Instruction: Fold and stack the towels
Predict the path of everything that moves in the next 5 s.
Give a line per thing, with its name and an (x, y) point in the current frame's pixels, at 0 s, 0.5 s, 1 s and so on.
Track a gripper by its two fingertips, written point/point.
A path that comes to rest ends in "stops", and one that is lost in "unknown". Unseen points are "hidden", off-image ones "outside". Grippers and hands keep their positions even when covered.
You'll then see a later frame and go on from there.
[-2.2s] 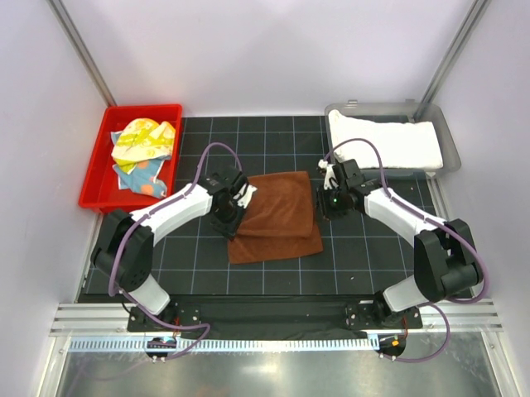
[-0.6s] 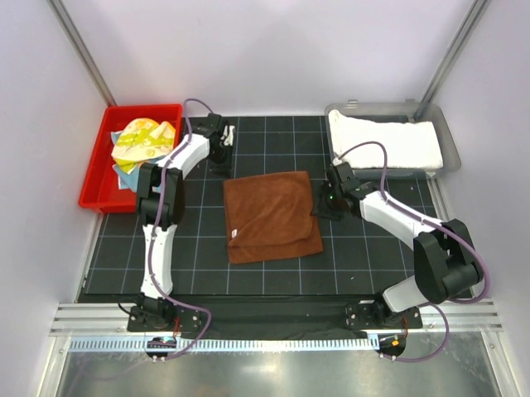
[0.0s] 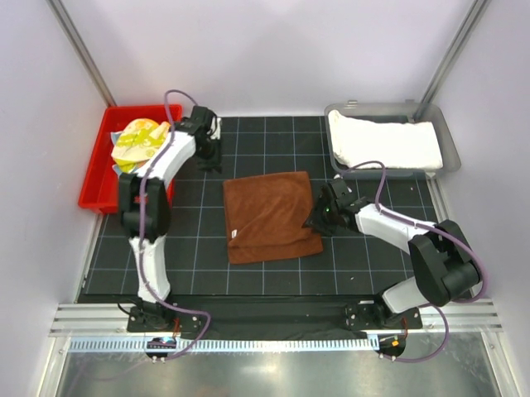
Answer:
robot's left gripper: (212, 171)/(221, 171) (203, 211)/(215, 209) (216, 218)/(226, 215) (230, 214)/(240, 211) (220, 235)/(233, 232) (224, 243)/(237, 236) stops
robot's right gripper: (304, 226)/(314, 231) (299, 223)/(309, 229) (287, 212)/(297, 216) (297, 208)/(307, 212) (313, 229)/(320, 234) (316, 234)/(322, 239) (314, 235)/(320, 240) (315, 236)/(318, 239) (315, 236)/(317, 239) (314, 235)/(316, 237) (314, 234)/(314, 234)

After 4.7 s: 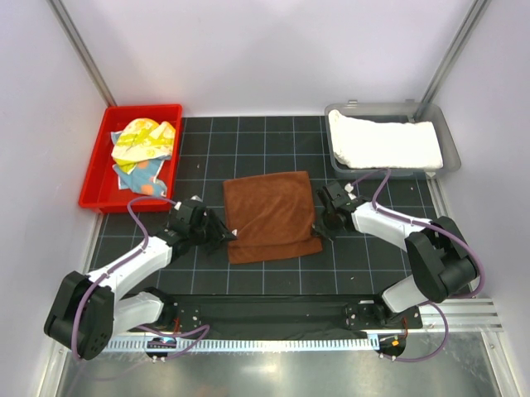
brown towel: (272, 217) (272, 217) (272, 217) (272, 217) (272, 217) (272, 223) (271, 229) (271, 232) (270, 238) (269, 240) (269, 246)
robot's left gripper: (226, 244)/(235, 237) (228, 243)/(236, 236) (226, 246)/(234, 237) (230, 241)/(232, 239) (230, 232)/(230, 232) (230, 249)/(230, 249) (227, 247)/(227, 247) (222, 262)/(222, 262) (225, 257)/(225, 257) (220, 277)/(220, 277) (225, 267)/(225, 267)
robot's right gripper: (314, 234)/(314, 235) (314, 234)/(314, 234) (313, 230)/(314, 231) (313, 230)/(314, 230) (318, 219)/(319, 220) (324, 238)/(325, 239) (321, 234)/(321, 234) (324, 257)/(324, 257) (315, 250)/(316, 251) (319, 279)/(320, 279) (319, 267)/(319, 267)

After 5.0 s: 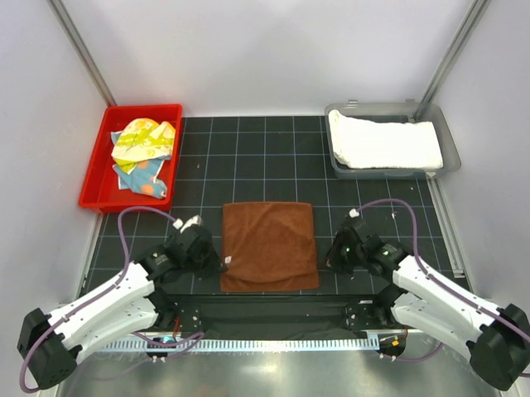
brown towel: (269, 246) (268, 253) (268, 254) (268, 255) (268, 255) (268, 250) (265, 234) (263, 218) stops
robot's left gripper: (225, 267)/(225, 267) (219, 287)/(219, 287) (220, 290)/(222, 289) (212, 237)/(232, 231) (210, 218)/(224, 215) (223, 215)/(227, 214) (227, 191)/(227, 191) (210, 172)/(219, 171) (214, 234)/(224, 232) (218, 243)/(228, 240) (218, 243)/(228, 239)
robot's right gripper: (319, 267)/(319, 267) (321, 287)/(322, 287) (318, 285)/(321, 286) (310, 255)/(321, 257) (310, 217)/(321, 220) (305, 213)/(312, 215) (308, 195)/(309, 195) (305, 177)/(314, 179) (316, 234)/(325, 238) (306, 240)/(314, 246) (307, 246)/(313, 251)

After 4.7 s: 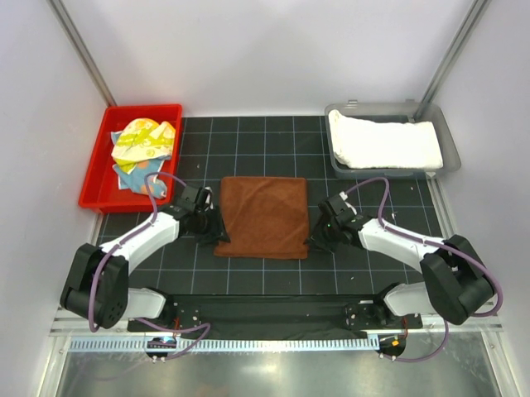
robot's left gripper: (219, 243)/(229, 240) (216, 241)/(226, 238) (216, 248)/(225, 244) (215, 249)/(224, 245) (213, 249)/(221, 245) stops

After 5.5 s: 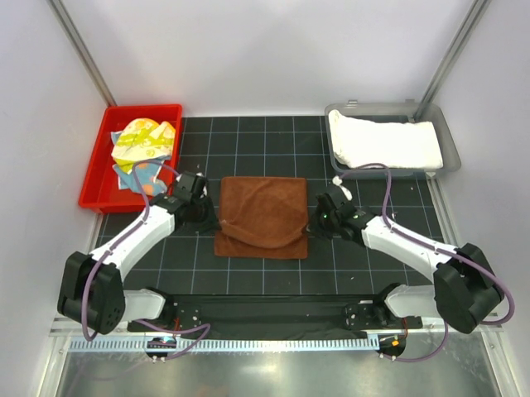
brown towel: (263, 218) (262, 225) (262, 228) (261, 232) stops
robot's left gripper: (219, 227)/(219, 227) (214, 249)/(214, 249) (215, 250)/(215, 250) (215, 271)/(215, 271) (214, 273)/(214, 273) (206, 267)/(217, 264) (211, 189)/(226, 190) (223, 189)/(233, 193) (221, 190)/(230, 194) (218, 191)/(226, 195) (219, 195)/(224, 197)
robot's right gripper: (304, 230)/(304, 230) (307, 250)/(307, 250) (308, 254)/(308, 254) (309, 262)/(309, 262) (309, 268)/(310, 268) (308, 268)/(313, 270) (293, 202)/(302, 202) (299, 194)/(307, 192) (300, 200)/(305, 199) stops

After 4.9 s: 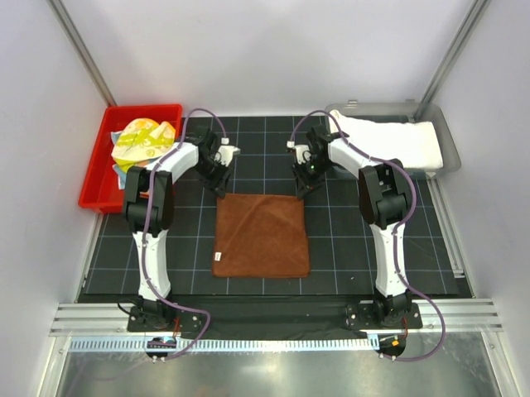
brown towel: (261, 237) (260, 231) (260, 193) (263, 164) (265, 199) (265, 214) (263, 203) stops
robot's left gripper: (219, 194)/(224, 197) (223, 196)/(223, 196) (216, 157)/(216, 157) (212, 147)/(212, 147) (213, 171)/(213, 171) (225, 171)/(226, 171) (212, 157)/(224, 159) (213, 224)/(224, 222) (219, 225)/(228, 222) (219, 231)/(226, 229) (217, 232)/(225, 230)
robot's right gripper: (298, 200)/(303, 198) (300, 200)/(300, 200) (307, 157)/(308, 157) (316, 141)/(317, 141) (324, 166)/(324, 165) (307, 176)/(308, 175) (303, 156)/(315, 156) (306, 227)/(318, 232) (303, 231)/(311, 235) stops

